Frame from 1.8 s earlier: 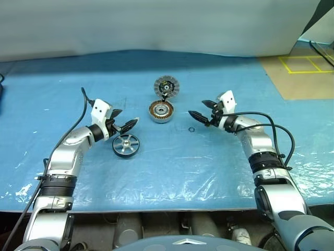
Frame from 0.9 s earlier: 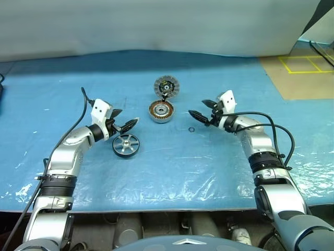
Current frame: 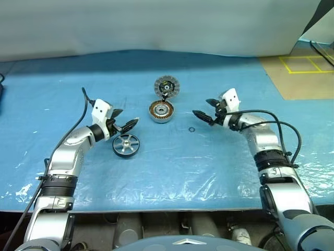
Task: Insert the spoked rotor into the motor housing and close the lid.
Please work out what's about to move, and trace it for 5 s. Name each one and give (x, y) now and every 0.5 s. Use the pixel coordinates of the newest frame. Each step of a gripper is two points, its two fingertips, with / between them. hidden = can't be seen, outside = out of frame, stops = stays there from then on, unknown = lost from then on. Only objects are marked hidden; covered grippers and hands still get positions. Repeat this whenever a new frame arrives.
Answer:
motor housing with copper windings: (161, 111) (161, 111) (160, 111) (158, 110) (157, 110) (158, 111) (157, 112) (153, 118) (159, 125) (162, 129) (162, 133)
round gray motor lid: (166, 87) (166, 87) (165, 86) (164, 85) (163, 85) (162, 86) (162, 87) (158, 92) (164, 99) (170, 101) (171, 106)
left gripper: (123, 110)/(138, 119) (125, 111)/(140, 120) (125, 112)/(140, 121) (125, 113)/(140, 123) (124, 114)/(140, 124) (124, 115)/(139, 124) (124, 115)/(139, 124) (124, 115)/(139, 124) (124, 115)/(139, 125) (124, 117)/(139, 126) (124, 118)/(139, 128)
right gripper: (206, 100)/(193, 111) (187, 101)/(188, 123) (175, 104)/(178, 123) (164, 106)/(167, 124) (160, 108)/(164, 126) (161, 111)/(163, 124) (161, 113)/(162, 122) (157, 119)/(158, 128) (162, 126)/(164, 136) (166, 130)/(167, 140) (166, 135)/(166, 145)

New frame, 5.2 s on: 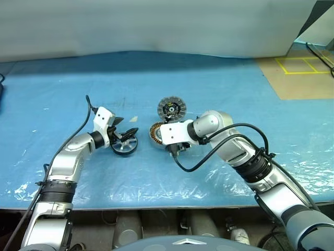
motor housing with copper windings: (163, 135) (161, 141) stops
round gray motor lid: (172, 109) (168, 114) stops
small dark washer: hidden hidden (191, 129) (189, 129) (190, 130) (191, 129) (193, 132) (166, 132) (161, 138) stops
left gripper: (124, 118)/(139, 128) (125, 117)/(139, 127) (125, 114)/(139, 124) (124, 112)/(138, 123) (125, 113)/(139, 124) (126, 113)/(139, 124) (126, 115)/(139, 125) (128, 116)/(141, 128) (135, 121)/(145, 136) (139, 129)/(147, 146) (140, 132)/(147, 150)
right gripper: (166, 137)/(166, 147) (164, 135)/(164, 157) (171, 116)/(170, 141) (209, 113)/(196, 127) (198, 118)/(185, 131) (191, 127)/(189, 130) (192, 130)/(192, 133) (166, 130)/(166, 133) (161, 137)/(161, 140) stops

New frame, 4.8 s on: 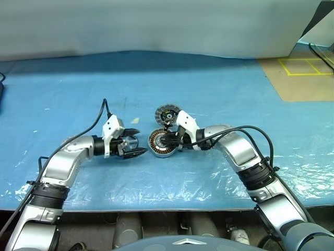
left gripper: (140, 131)/(148, 150) (138, 133)/(146, 152) (138, 132)/(146, 150) (137, 131)/(146, 149) (137, 131)/(145, 149) (136, 130)/(145, 148) (136, 130)/(145, 147) (136, 130)/(145, 147) (132, 129)/(140, 144) (128, 129)/(132, 140) (124, 130)/(125, 136)
right gripper: (161, 138)/(161, 141) (160, 138)/(160, 141) (160, 138)/(160, 141) (162, 134)/(158, 145) (161, 136)/(159, 141) (160, 138)/(160, 141) (161, 137)/(161, 140) (159, 131)/(159, 133) (166, 129)/(166, 131) (168, 128)/(168, 131) (164, 128)/(164, 130)

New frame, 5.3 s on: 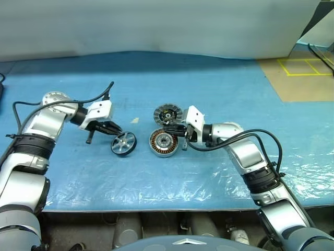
spoked rotor: (124, 144) (126, 143) (125, 143) (125, 143) (126, 143) (126, 143) (126, 143) (127, 144) (127, 142) (127, 140) (133, 136)
left gripper: (123, 130)/(121, 134) (116, 125)/(111, 137) (119, 130)/(112, 140) (120, 126)/(110, 136) (123, 131)/(108, 145) (126, 134)/(111, 148) (129, 136)/(116, 149) (130, 139)/(118, 151) (127, 139)/(121, 147) (126, 137)/(122, 145) (131, 131)/(127, 141)
right gripper: (162, 128)/(162, 130) (161, 126)/(161, 129) (162, 125)/(162, 128) (167, 122)/(167, 124) (169, 123)/(169, 125) (169, 124)/(169, 126) (168, 124)/(168, 127) (168, 124)/(168, 127) (171, 124)/(171, 127) (174, 124)/(174, 127) (177, 127)/(177, 129)

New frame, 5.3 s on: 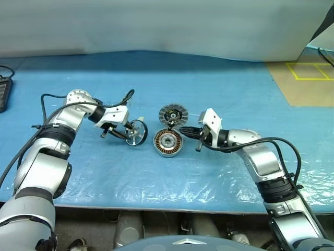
spoked rotor: (136, 133) (148, 130) (161, 130) (166, 133) (168, 136) (170, 141) (170, 141) (170, 141) (169, 141) (166, 141) (165, 141)
left gripper: (134, 128)/(130, 139) (145, 125)/(142, 137) (157, 126)/(154, 137) (162, 129)/(160, 140) (163, 131)/(161, 143) (168, 125)/(158, 144) (155, 128)/(149, 148) (153, 129)/(149, 149) (152, 128)/(151, 147) (150, 125)/(151, 144) (143, 125)/(146, 144)
right gripper: (178, 129)/(178, 131) (181, 131)/(181, 134) (183, 136)/(183, 138) (184, 138)/(184, 140) (185, 136)/(185, 139) (185, 136)/(185, 138) (171, 131)/(171, 133) (169, 132)/(169, 134) (172, 128)/(172, 130) (202, 123)/(201, 125) (179, 103)/(178, 105)

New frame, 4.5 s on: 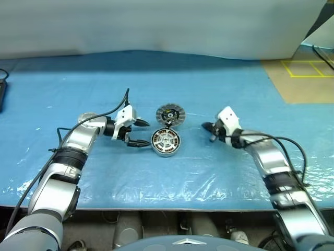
round gray motor lid: (171, 115) (170, 115) (167, 131) (165, 138) stops
left gripper: (150, 125)/(151, 144) (143, 125)/(146, 144) (139, 121)/(143, 140) (140, 120)/(144, 138) (142, 122)/(146, 140) stops
right gripper: (202, 123)/(201, 125) (179, 103)/(178, 105) (167, 121)/(167, 124) (163, 132)/(163, 134) (165, 129)/(163, 134) (169, 122)/(161, 137) (165, 126)/(156, 144) (163, 127)/(155, 143) stops

